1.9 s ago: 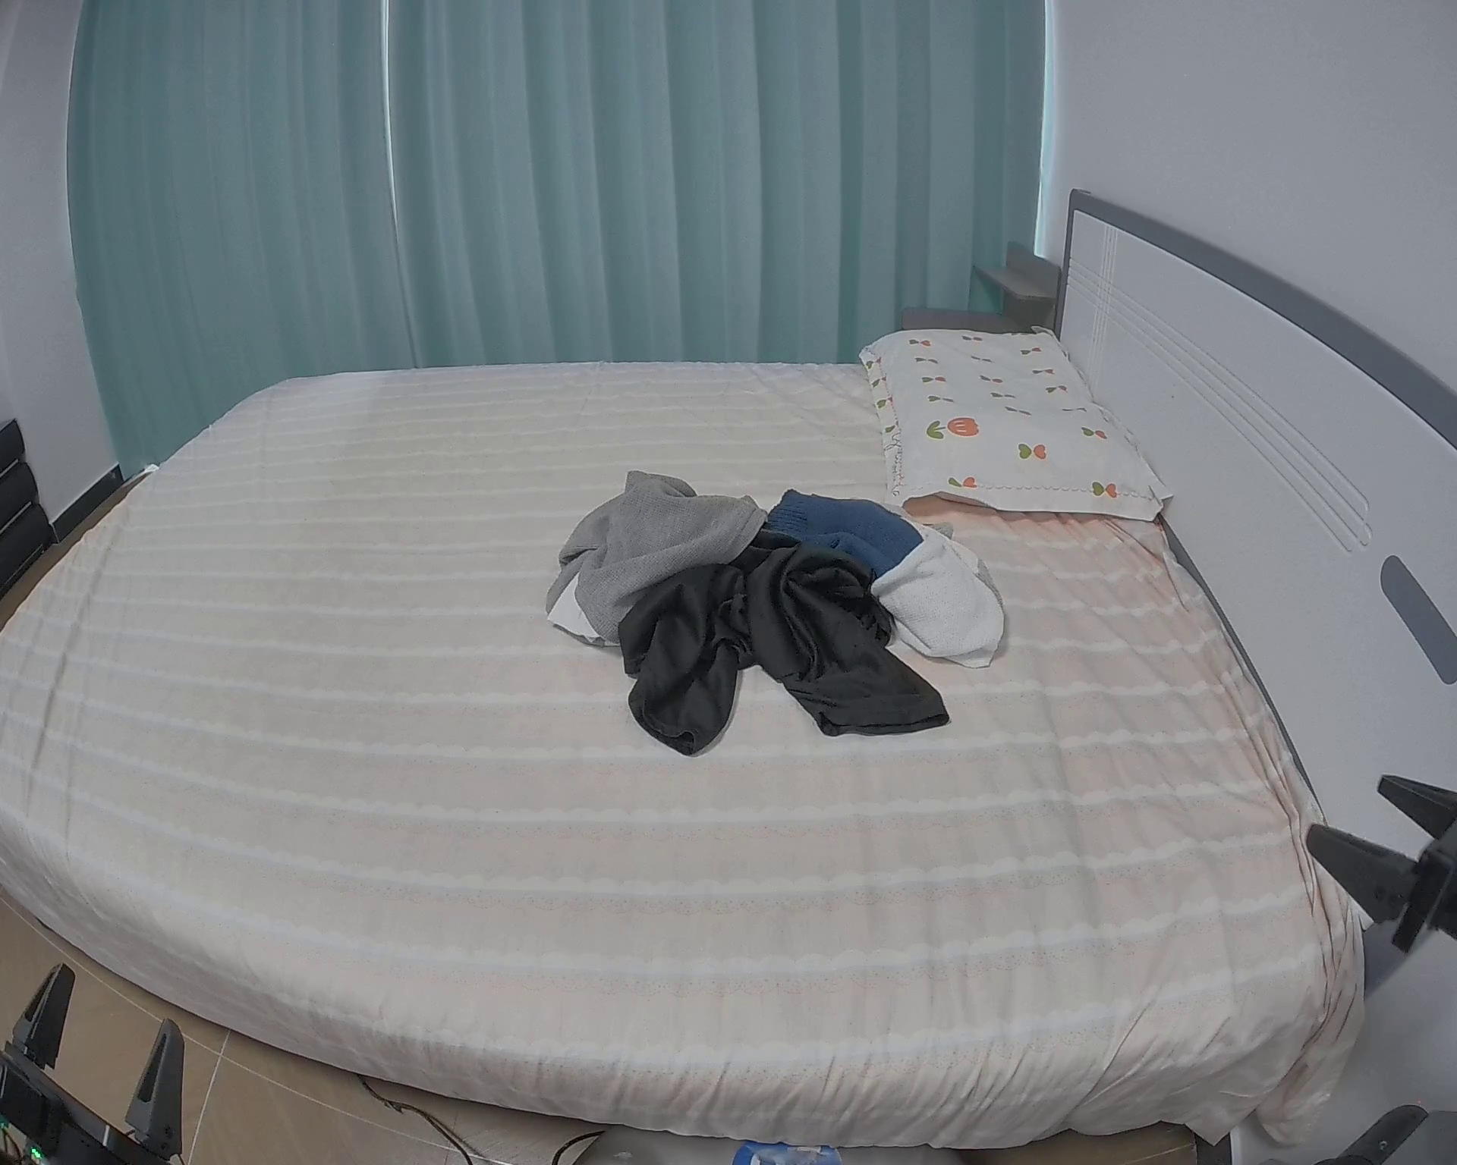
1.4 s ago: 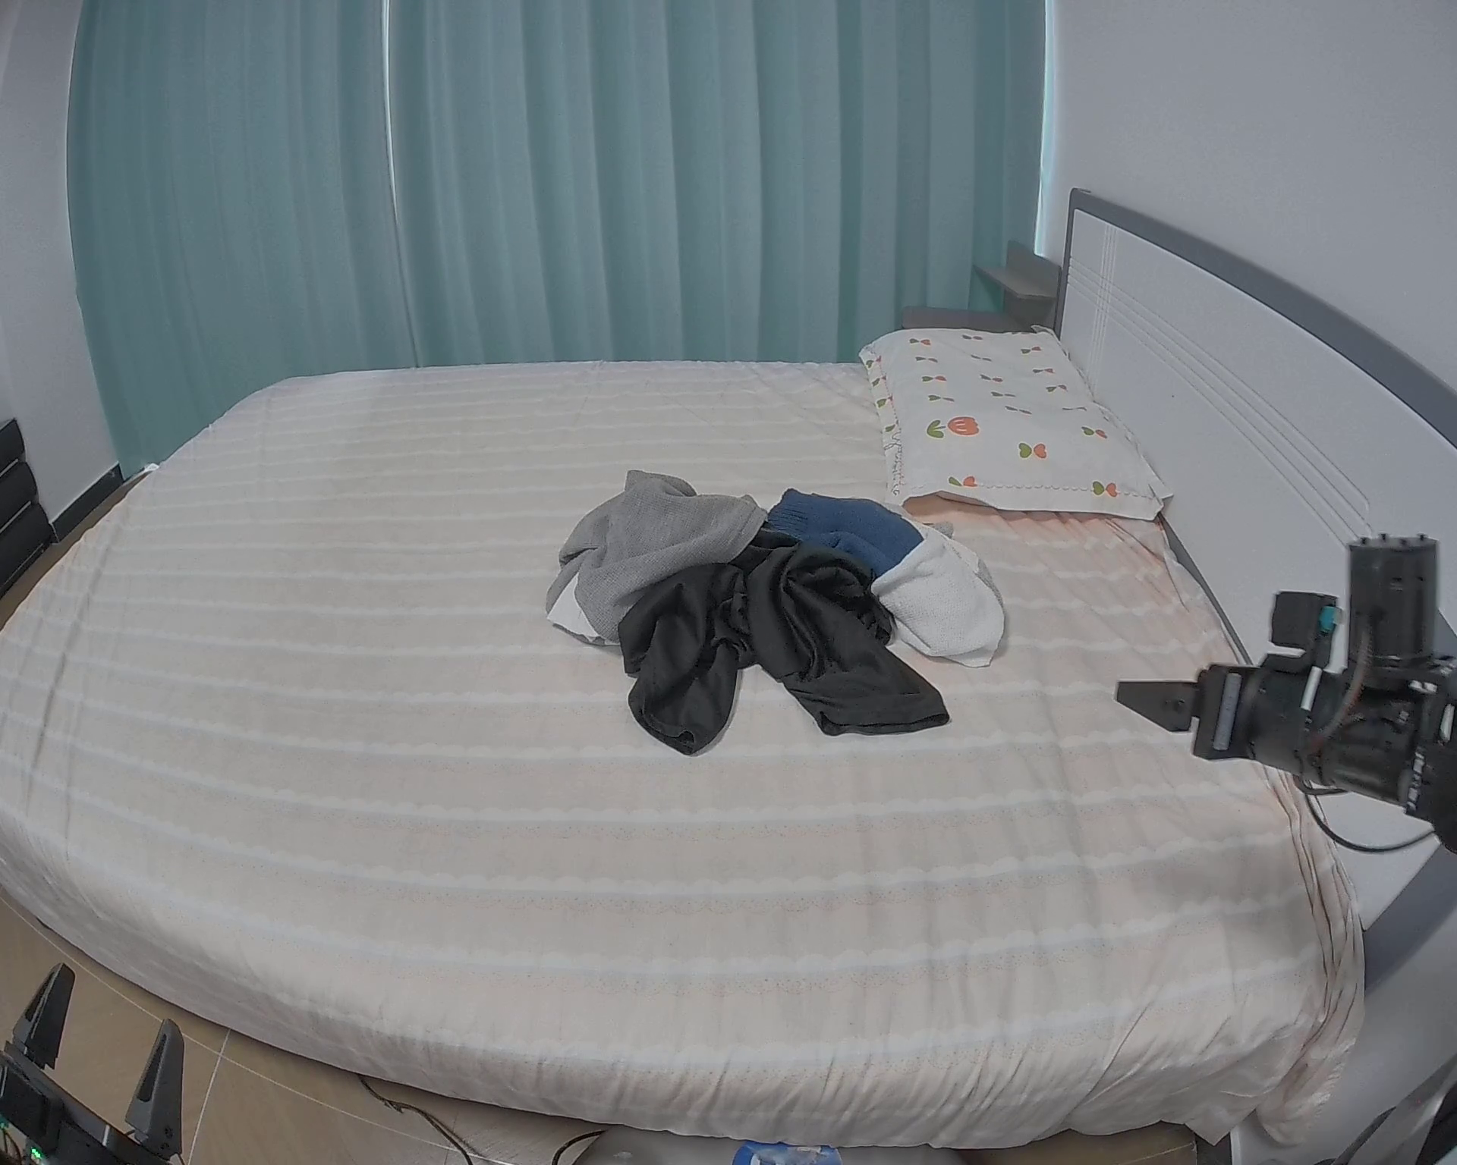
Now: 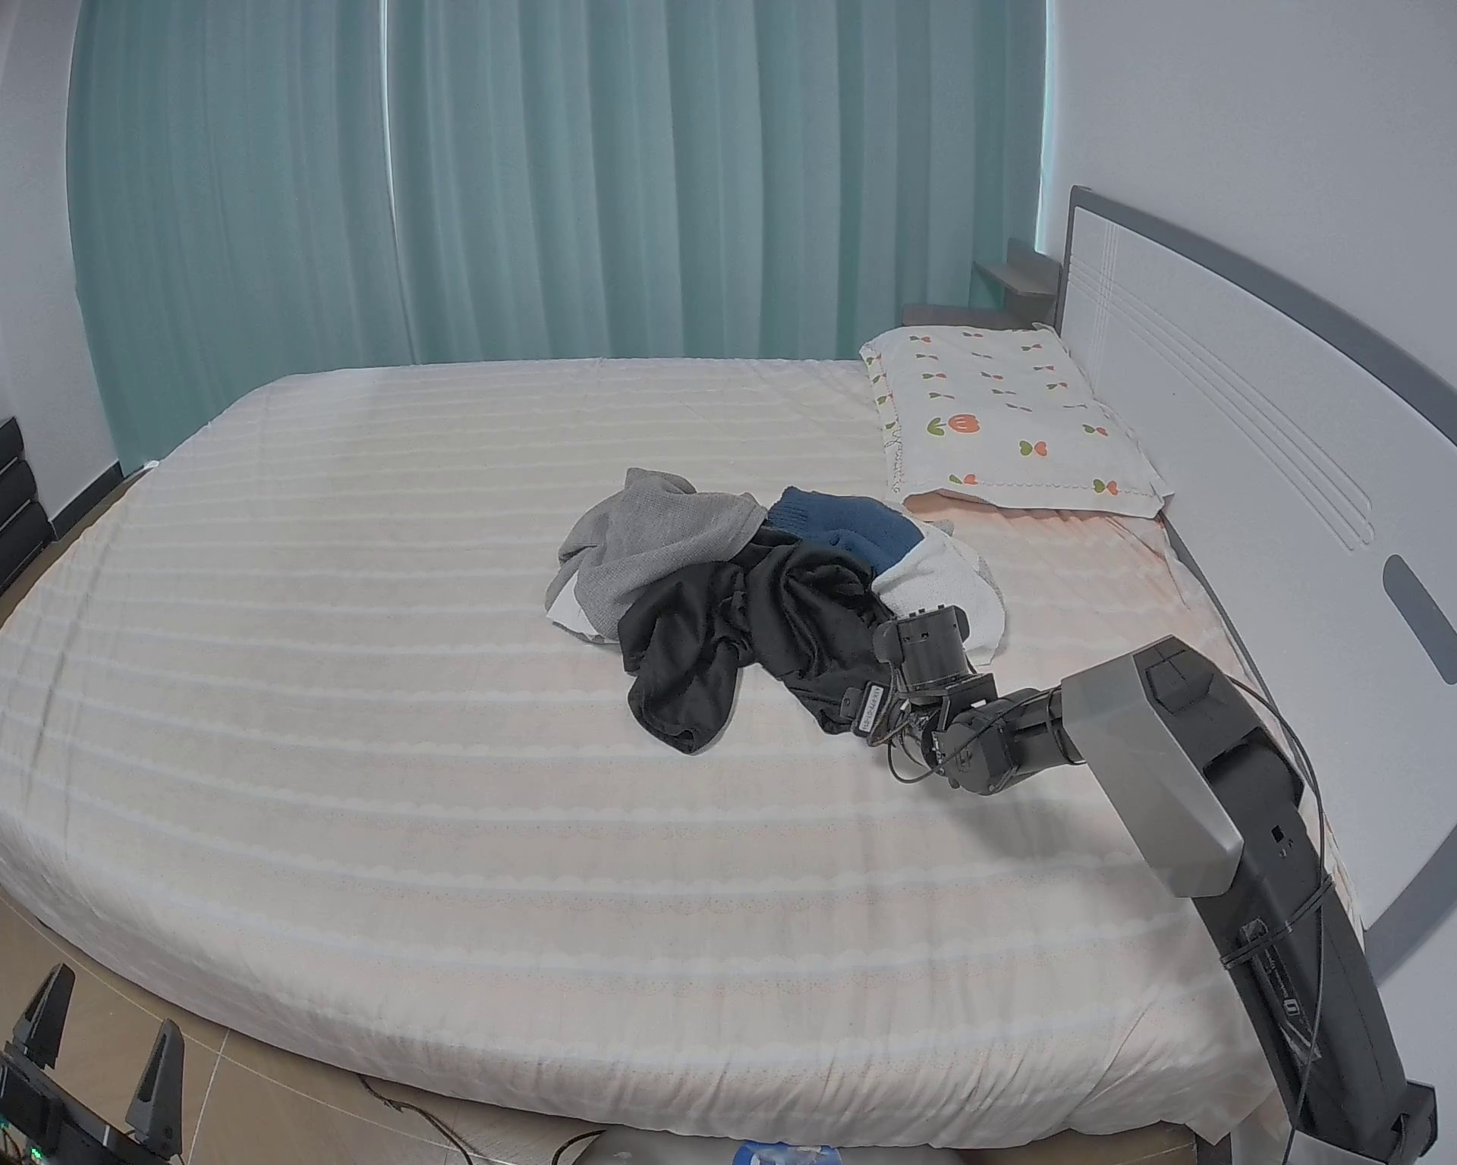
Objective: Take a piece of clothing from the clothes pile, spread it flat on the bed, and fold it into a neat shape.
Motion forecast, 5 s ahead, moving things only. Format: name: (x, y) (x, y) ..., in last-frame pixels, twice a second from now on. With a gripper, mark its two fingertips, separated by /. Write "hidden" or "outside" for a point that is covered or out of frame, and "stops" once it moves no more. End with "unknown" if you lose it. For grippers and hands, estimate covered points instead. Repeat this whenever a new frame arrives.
black T-shirt: (769, 639) (769, 639) (769, 651) (792, 666) (815, 680) (828, 685) (837, 687) (846, 687) (866, 685) (895, 682) (922, 654)
robot's left gripper: (72, 970)/(173, 1025) (72, 970)/(173, 1025) (72, 970)/(173, 1025) (72, 970)/(173, 1025) (72, 970)/(175, 1026) (62, 959)/(165, 1020) (86, 858)/(181, 912) (286, 797)/(401, 844) (487, 786)/(612, 821) (605, 799)/(726, 818) (632, 760)/(750, 764)
robot's right gripper: (855, 690)/(938, 716) (899, 703)/(904, 705) (895, 752)/(899, 754) (907, 759)/(912, 762) (986, 627)/(988, 630) (1024, 590)/(1026, 593) (1034, 579)/(1036, 582) (1040, 576)/(1042, 580) (1072, 544)/(1073, 548) (1103, 513)/(1104, 516) (1091, 420)/(1092, 424)

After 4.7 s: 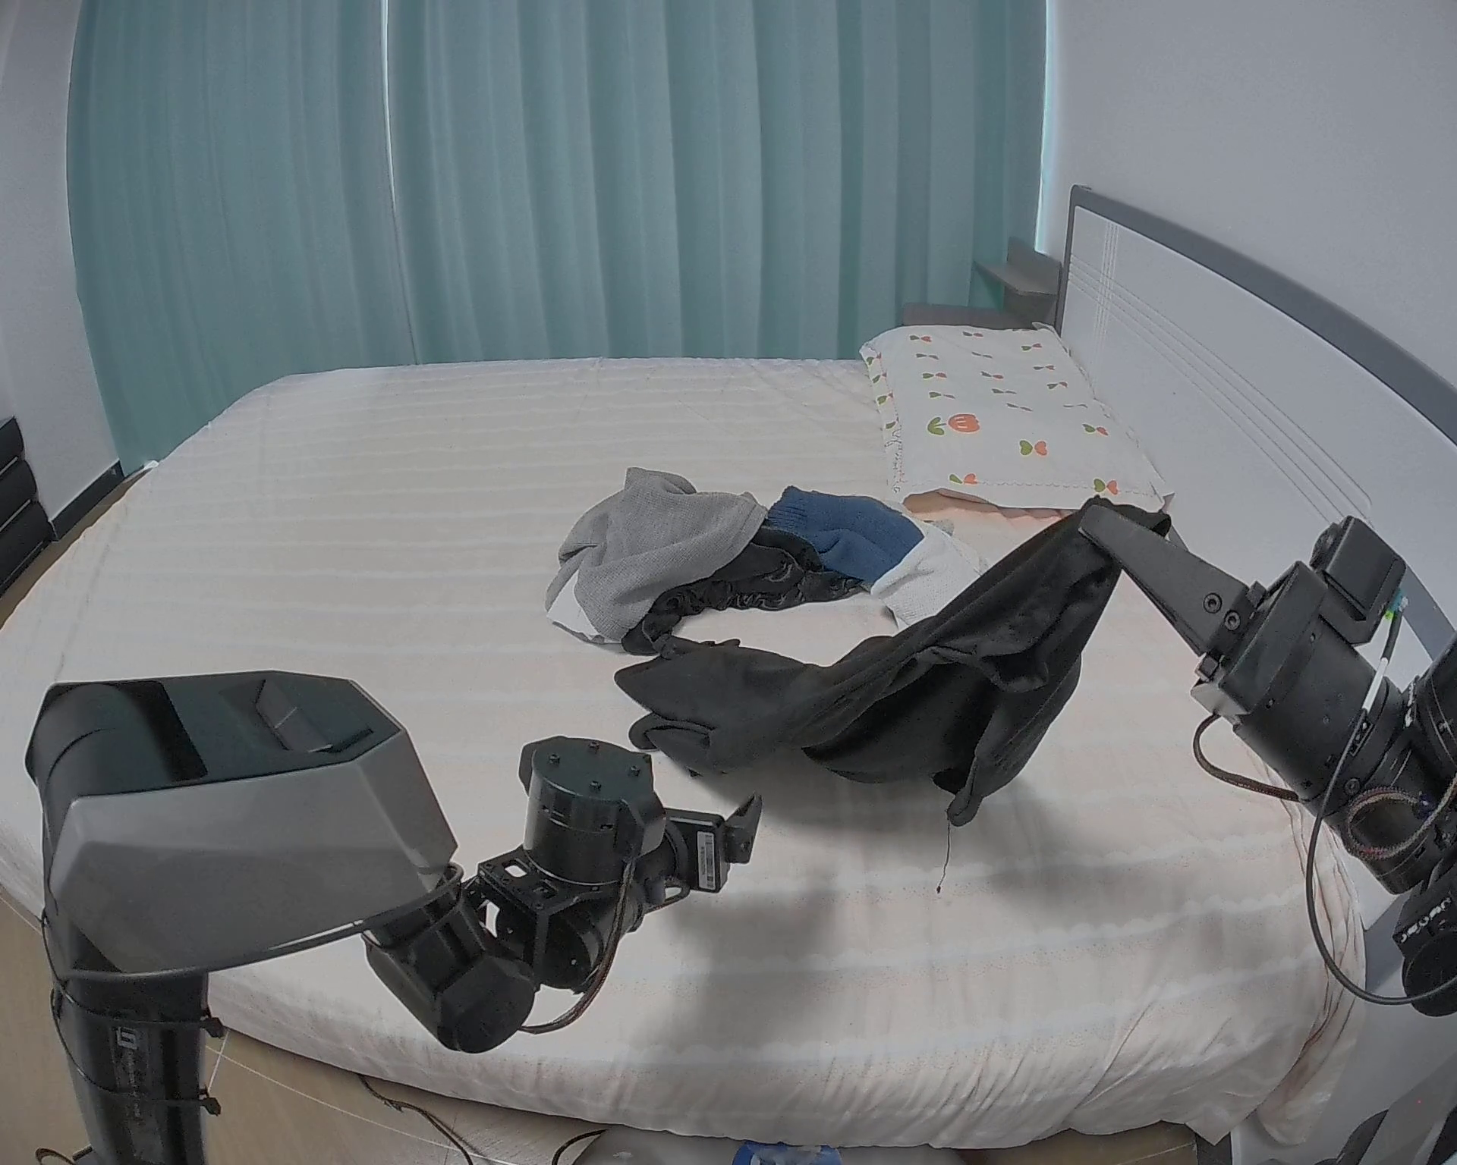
black T-shirt: (906, 680) (933, 637) (936, 632) (918, 662) (874, 726) (831, 706) (810, 778) (807, 783) (808, 771) (822, 765) (838, 758)
robot's left gripper: (625, 786)/(746, 801) (628, 763)/(745, 766) (609, 746)/(719, 741) (625, 741)/(631, 740) (577, 691)/(583, 688) (537, 600)/(543, 595) (535, 716)/(540, 711) (547, 747)/(552, 742) (549, 743)/(554, 738) (537, 727)/(541, 721) (527, 700)/(531, 694)
robot's right gripper: (1107, 499)/(1107, 503) (1093, 351)/(1093, 356) (1084, 284)/(1085, 290) (1072, 372)/(1074, 377) (1064, 482)/(1066, 486) (1078, 427)/(1080, 431) (1062, 593)/(1065, 596) (1039, 629)/(1042, 632) (1025, 639)/(1027, 642) (1040, 619)/(1043, 622) (1039, 602)/(1042, 605)

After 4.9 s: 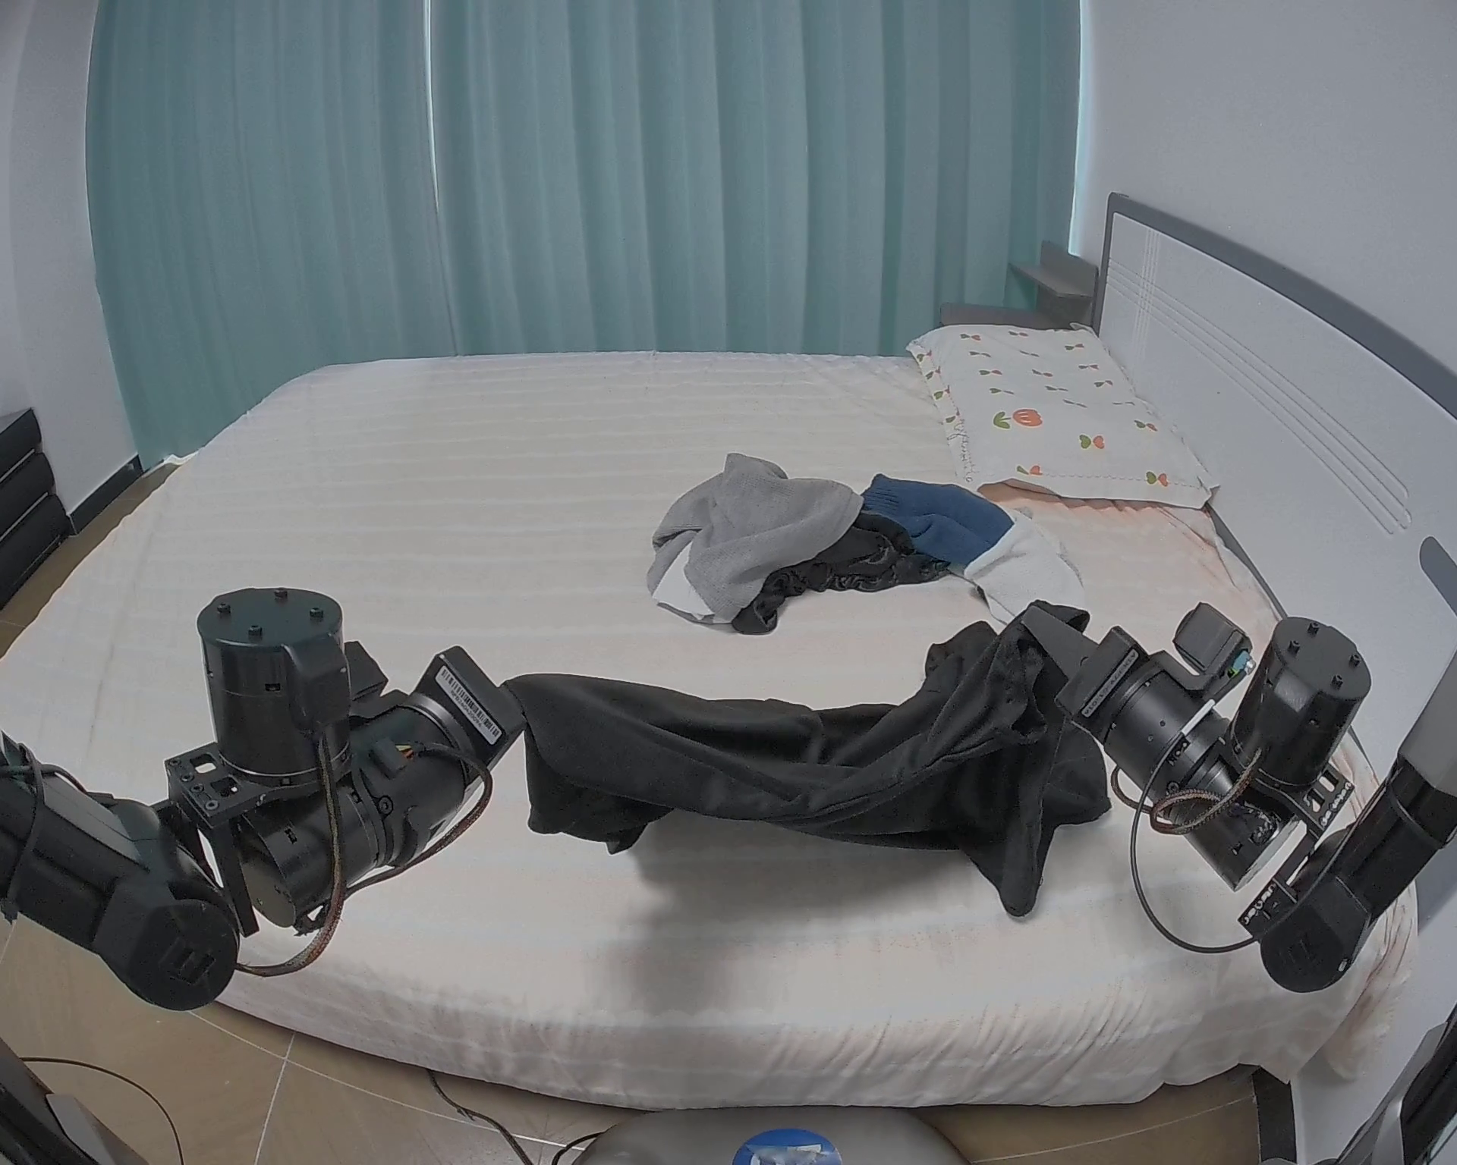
black T-shirt: (835, 758) (847, 760) (833, 764) (824, 765) (824, 768) (828, 775) (839, 773) (842, 743) (801, 652) (819, 627) (834, 663)
robot's left gripper: (527, 700)/(532, 695) (523, 694)/(527, 689) (516, 684)/(520, 678) (506, 671)/(511, 665) (504, 670)/(508, 664) (509, 678)/(513, 672) (516, 682)/(520, 676) (510, 684)/(514, 678) (434, 511)/(438, 503) (462, 435)/(466, 428) (544, 517)/(548, 512)
robot's right gripper: (1039, 604)/(1042, 607) (1052, 574)/(1055, 577) (1054, 568)/(1057, 572) (1056, 554)/(1059, 558) (1053, 554)/(1056, 558) (1053, 560)/(1056, 564) (1062, 563)/(1065, 567) (1117, 482)/(1120, 486) (1216, 284)/(1218, 290) (1217, 153)/(1220, 160) (1118, 283)/(1122, 288)

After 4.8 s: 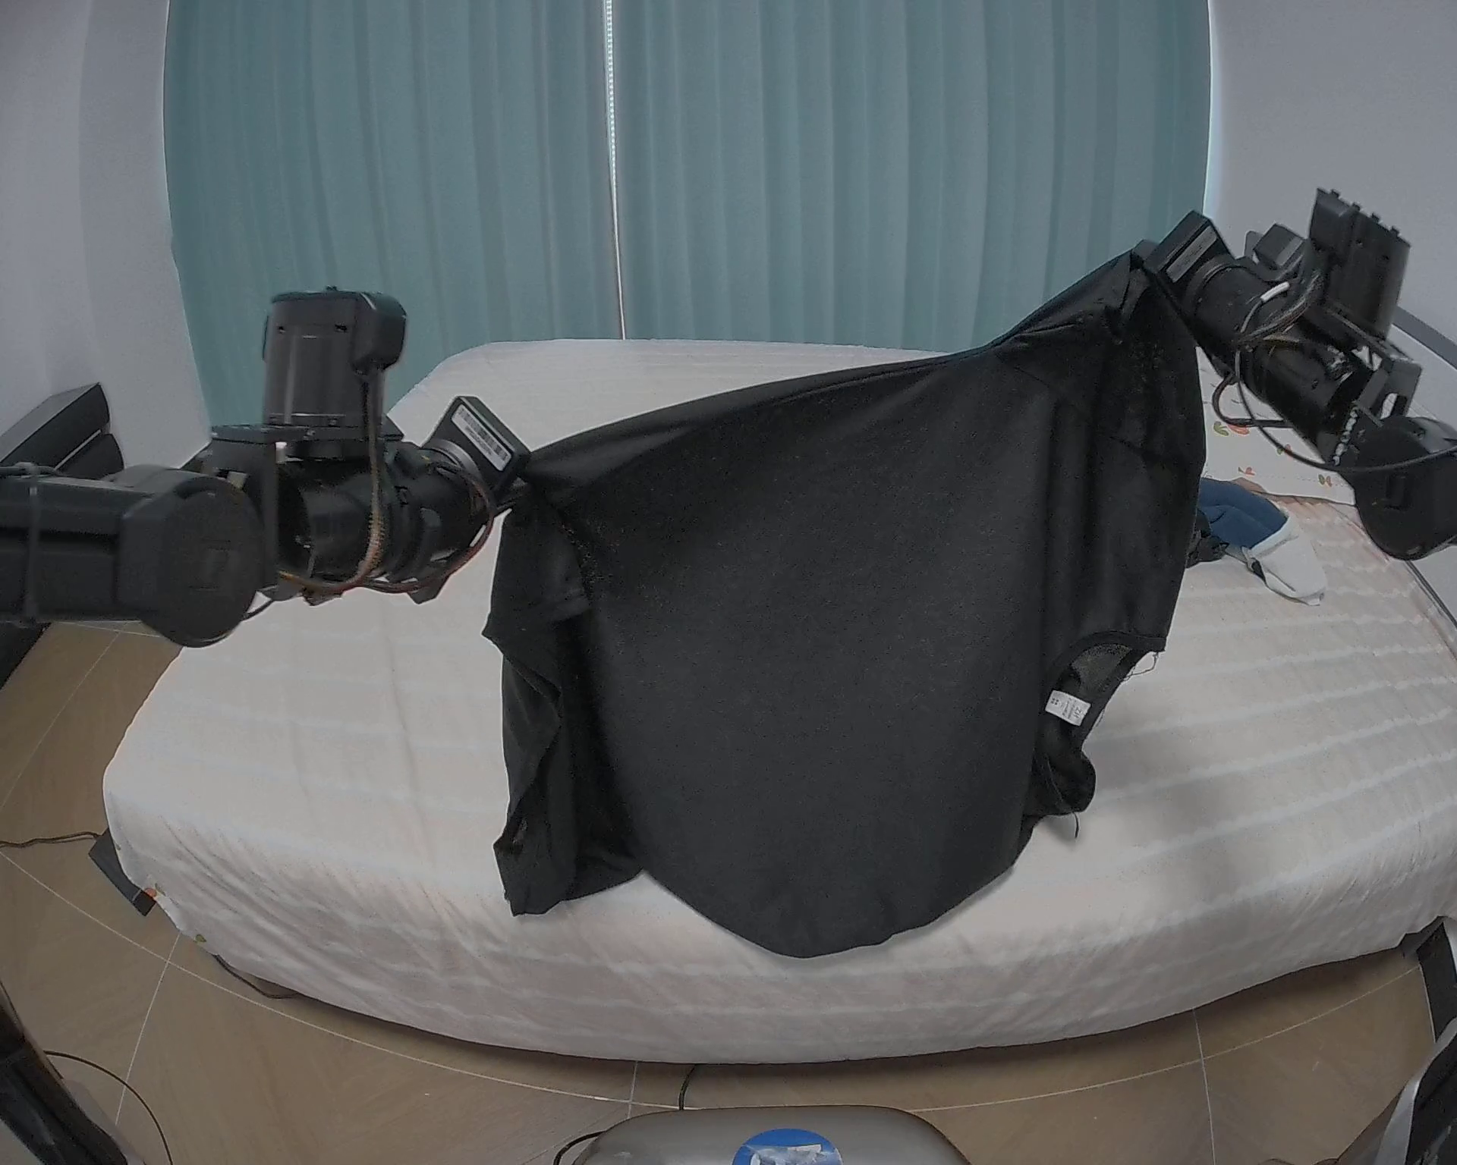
black T-shirt: (842, 626) (821, 720) (799, 815) (797, 835) (797, 835) (797, 833) (795, 808) (795, 789) stops
robot's left gripper: (517, 497)/(522, 491) (570, 556)/(573, 551) (593, 638)/(606, 621) (548, 717)/(605, 640) (514, 783)/(575, 705) (478, 863)/(538, 782) (462, 930)/(527, 857) (466, 922)/(537, 859) (504, 908)/(509, 903) (462, 872)/(466, 869) (459, 870)/(462, 866)
robot's right gripper: (1152, 245)/(1156, 250) (1058, 375)/(1062, 378) (1001, 514)/(1008, 520) (971, 588)/(1039, 636) (1014, 657)/(1082, 705) (1045, 772)/(1112, 822) (1046, 842)/(1111, 886) (1044, 847)/(1109, 891) (1041, 845)/(1107, 889) (1027, 824)/(1093, 867) (1008, 807)/(1074, 846)

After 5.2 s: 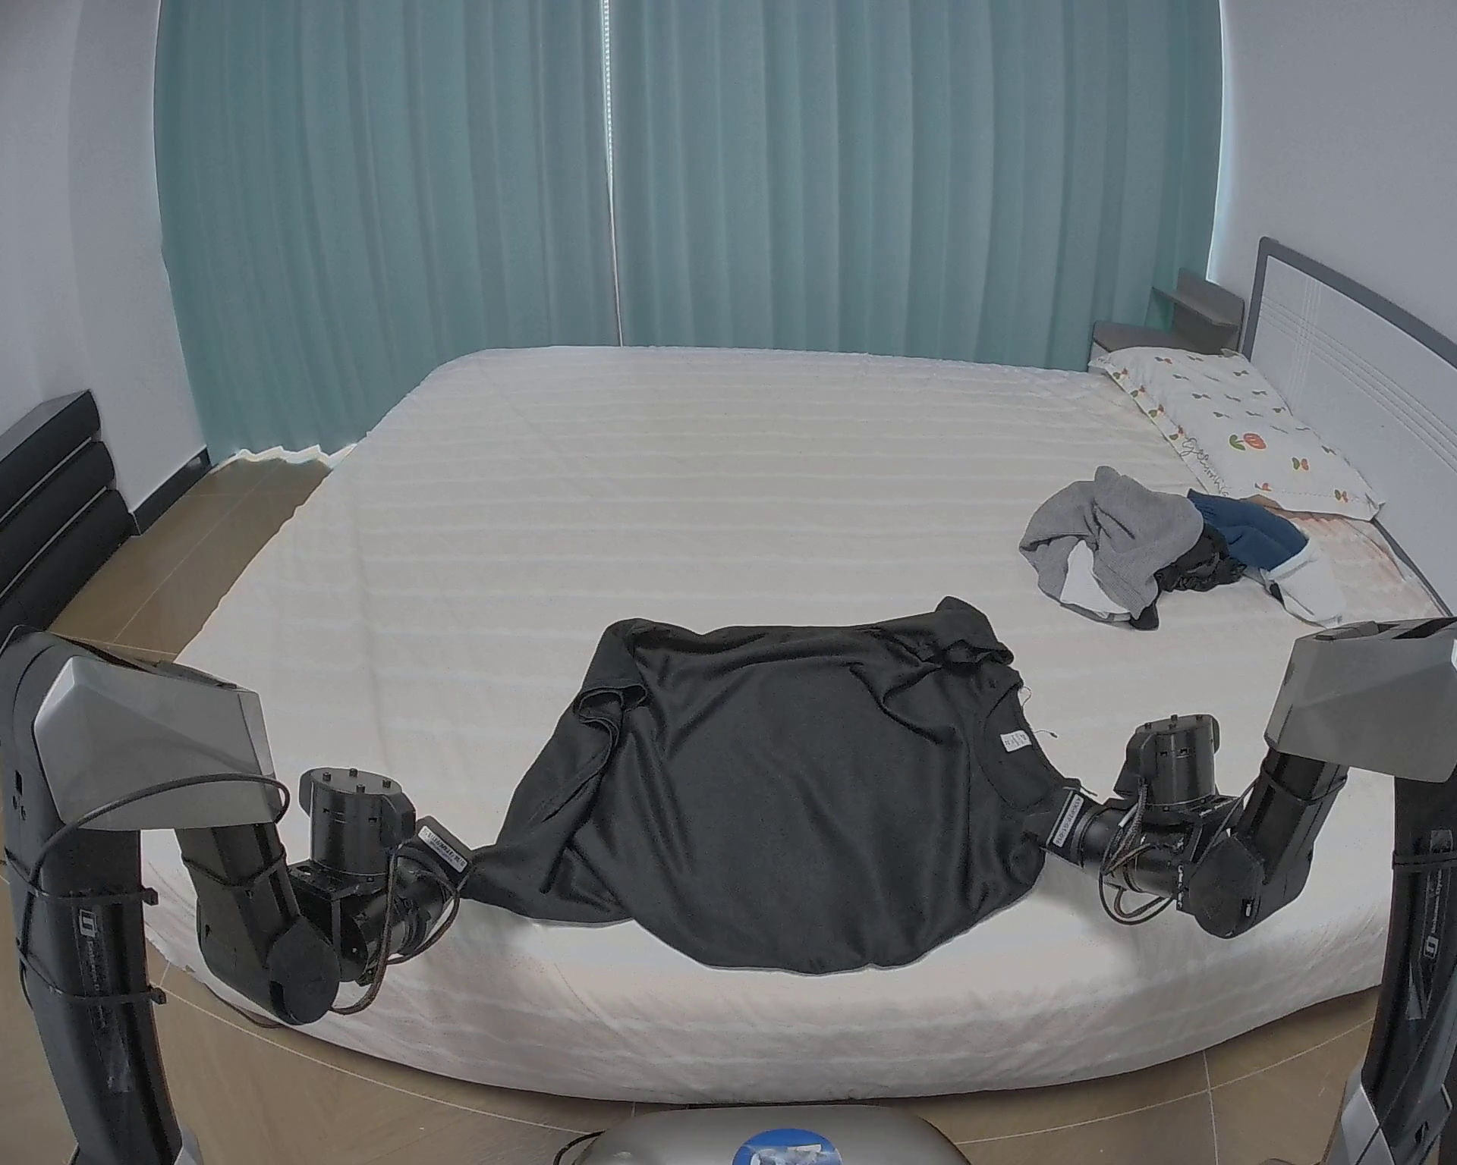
black T-shirt: (790, 787) (765, 774) (760, 760) (760, 760) (760, 760) (760, 760) (760, 760) (775, 768) (786, 780) (790, 804) (790, 819)
robot's left gripper: (457, 864)/(459, 859) (420, 821)/(422, 817) (412, 831)/(414, 827) (414, 838)/(417, 834) (416, 842)/(418, 837) (416, 842)/(418, 837) (416, 841)/(419, 837) (418, 847)/(420, 843) (420, 891)/(423, 887) (430, 947)/(434, 944) (423, 962)/(451, 945)
robot's right gripper: (1030, 813)/(1051, 826) (1042, 726)/(1045, 729) (1026, 673)/(1029, 676) (984, 655)/(1031, 709) (978, 709)/(1026, 764) (936, 760)/(992, 807) (956, 792)/(959, 795) (998, 796)/(1001, 798) (1084, 828)/(1088, 830) (1110, 888)/(1114, 889) (1050, 867)/(1127, 887)

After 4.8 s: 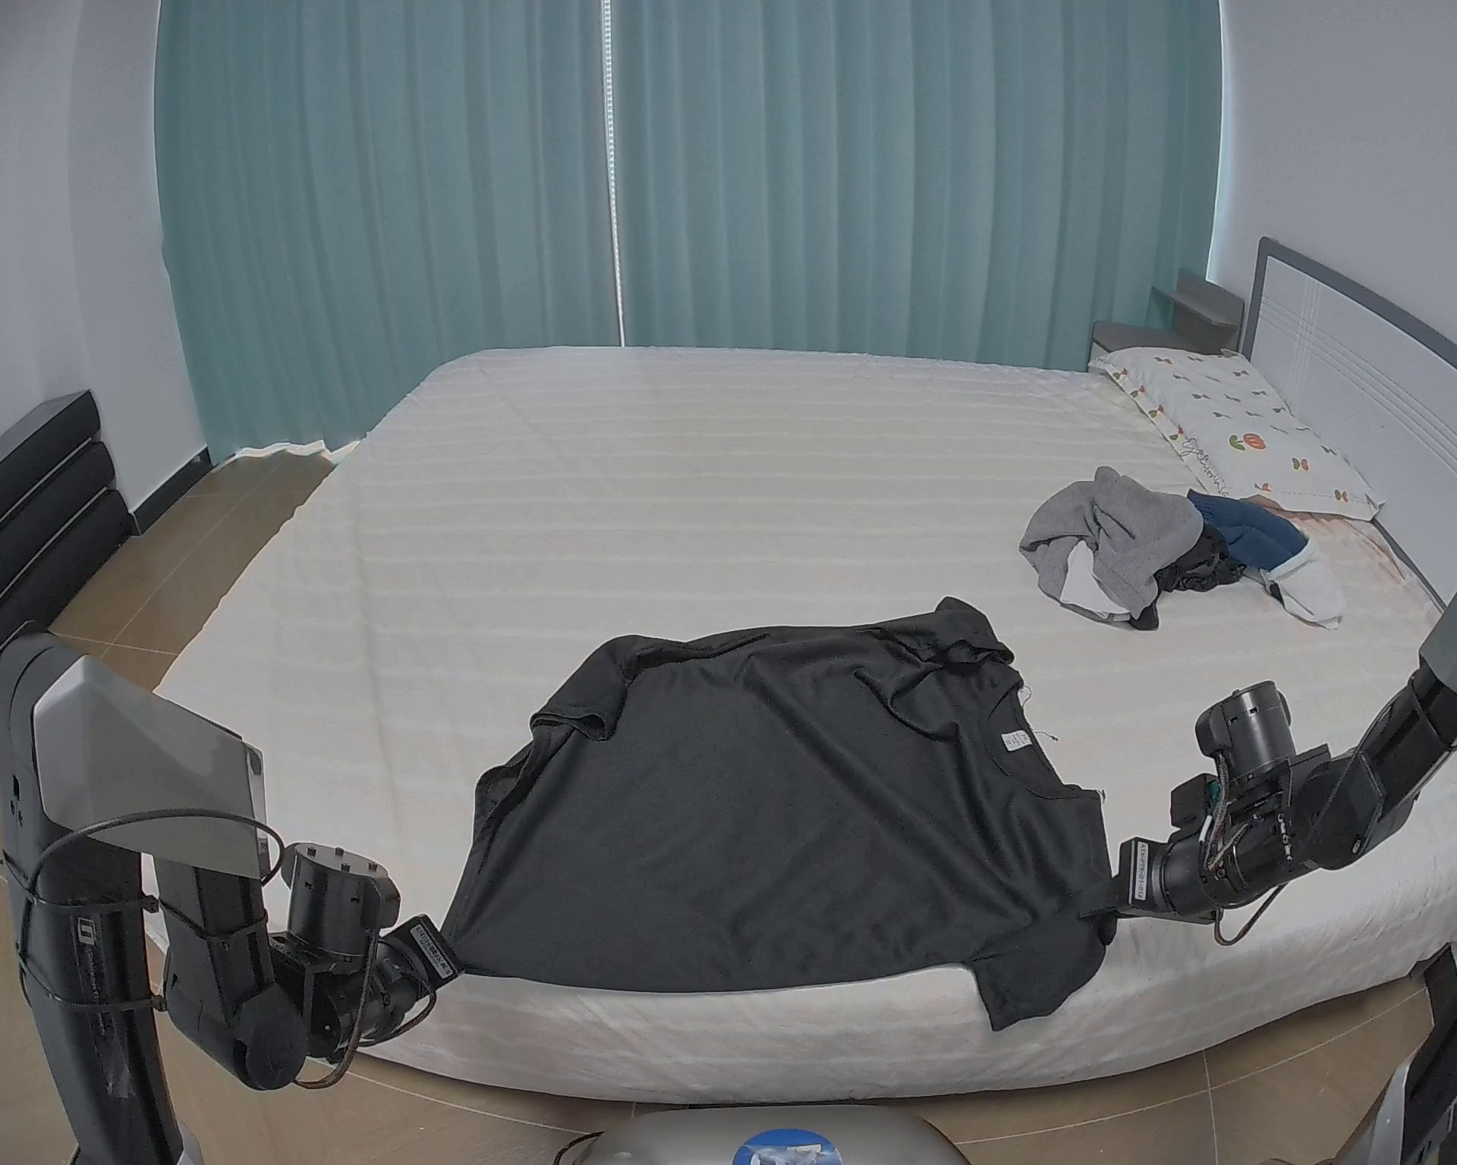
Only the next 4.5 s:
black T-shirt: (790, 819) (790, 819) (790, 825) (790, 847) (790, 863) stops
robot's left gripper: (432, 956)/(436, 953) (401, 964)/(478, 912) (397, 926)/(467, 866) (400, 915)/(467, 851) (412, 892)/(474, 823) (444, 787)/(505, 715) (558, 763)/(628, 696) (594, 785)/(664, 722) (588, 811)/(660, 750) (601, 769)/(628, 746)
robot's right gripper: (1087, 895)/(1117, 900) (1047, 817)/(1120, 855) (1047, 770)/(1104, 829) (1040, 747)/(1089, 816) (1027, 771)/(1074, 840) (1026, 754)/(1062, 829) (1017, 777)/(1052, 847) (1010, 794)/(1046, 862) stops

